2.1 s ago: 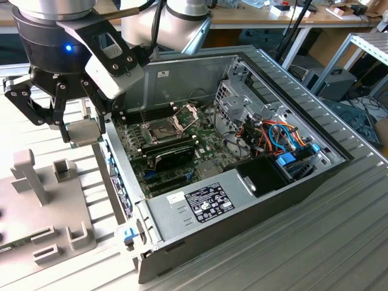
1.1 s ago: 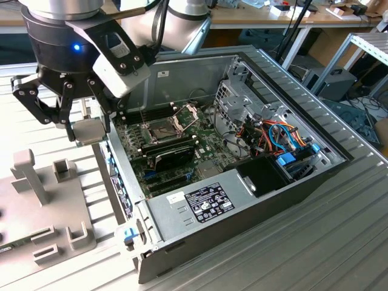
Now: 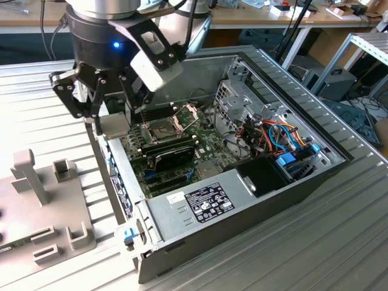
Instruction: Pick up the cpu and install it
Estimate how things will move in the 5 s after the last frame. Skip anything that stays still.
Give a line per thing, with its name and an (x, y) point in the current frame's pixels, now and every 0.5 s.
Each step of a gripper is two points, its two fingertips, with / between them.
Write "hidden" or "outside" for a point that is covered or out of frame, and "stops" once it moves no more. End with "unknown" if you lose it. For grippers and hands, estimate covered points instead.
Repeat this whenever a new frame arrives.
square silver CPU: (115, 126) (126, 123) (135, 121) (142, 120) (150, 118) (152, 118) (153, 118) (154, 117) (157, 117) stops
gripper: (129, 124)/(101, 131) (139, 122)/(112, 129) (150, 120)/(124, 126) (157, 118)/(132, 124) (161, 117)/(136, 123) (162, 117)/(138, 123) (163, 117)/(139, 123) (164, 116)/(140, 123) (167, 116)/(143, 122) stops

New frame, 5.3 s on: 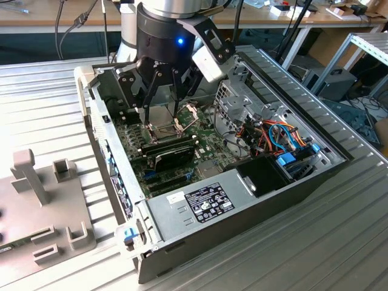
square silver CPU: (160, 116) (162, 115) (164, 115) (166, 115) (172, 114) (178, 112) (184, 111) (188, 110) (191, 108) (192, 106) (189, 101)
gripper: (170, 115)/(146, 121) (171, 115)/(147, 121) (172, 115)/(149, 121) (175, 114)/(152, 120) (181, 113)/(159, 119) (187, 112)/(164, 117) (192, 111)/(170, 116) (196, 110)/(175, 115) (200, 108)/(180, 114) (199, 104)/(179, 109) (196, 100)/(176, 105)

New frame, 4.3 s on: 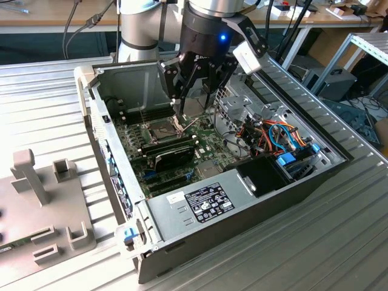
square silver CPU: (193, 107) (190, 103) (187, 99) (183, 93) (180, 91) (176, 90) (175, 92) (174, 95) (173, 98) stops
gripper: (200, 106)/(180, 111) (197, 102)/(177, 107) (195, 98)/(175, 103) (191, 92)/(172, 96) (187, 88)/(168, 92) (184, 88)/(165, 92) (182, 89)/(164, 93) (181, 93)/(163, 97) (180, 96)/(162, 100) stops

